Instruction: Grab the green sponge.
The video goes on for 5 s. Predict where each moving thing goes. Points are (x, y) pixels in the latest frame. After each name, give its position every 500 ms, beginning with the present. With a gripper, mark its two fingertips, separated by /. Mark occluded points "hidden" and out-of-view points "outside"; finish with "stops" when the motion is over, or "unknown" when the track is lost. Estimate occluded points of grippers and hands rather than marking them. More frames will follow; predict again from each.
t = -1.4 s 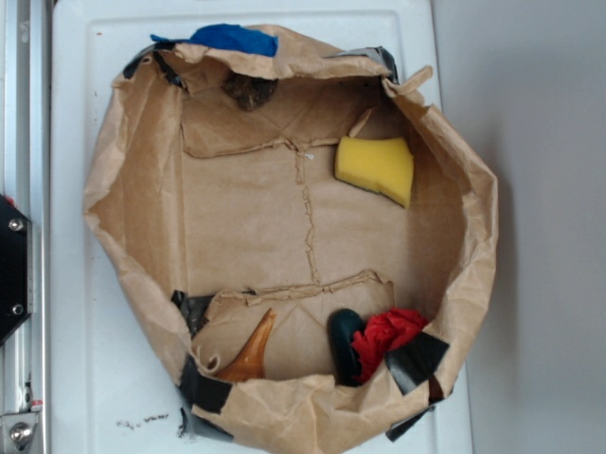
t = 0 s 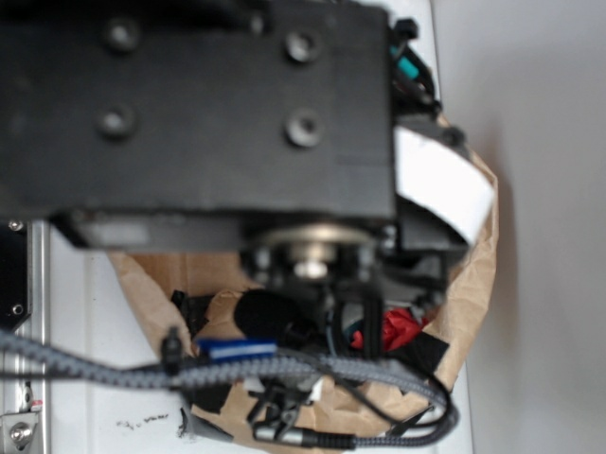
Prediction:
yellow and green sponge: hidden hidden hidden hidden hidden (375, 169) (375, 169) (375, 169) (375, 169) (374, 171) (359, 186)
black robot gripper: (308, 307)/(327, 194) (302, 307)/(321, 194) (299, 288)/(316, 184) (315, 257)/(330, 166) (342, 235)/(357, 150) (366, 216)/(380, 136) (371, 208)/(386, 130) (370, 202)/(385, 128) (367, 198)/(380, 132) (366, 194)/(377, 147) (352, 207)/(363, 164)

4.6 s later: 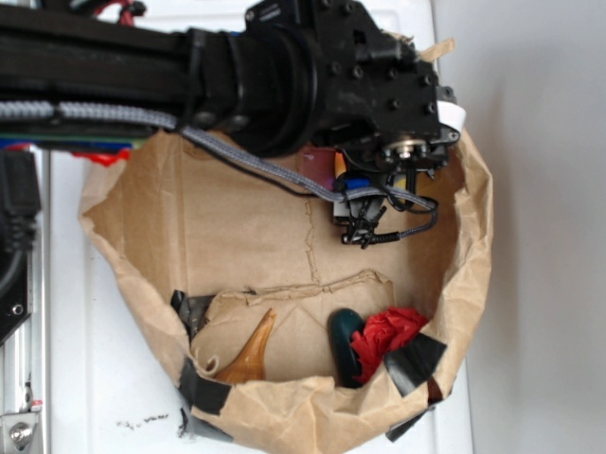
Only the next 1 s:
yellow and green sponge: (373, 172) (355, 189) (318, 255)
black robot gripper: (366, 193)/(377, 151) (348, 210)/(359, 167) (309, 278)/(321, 229)

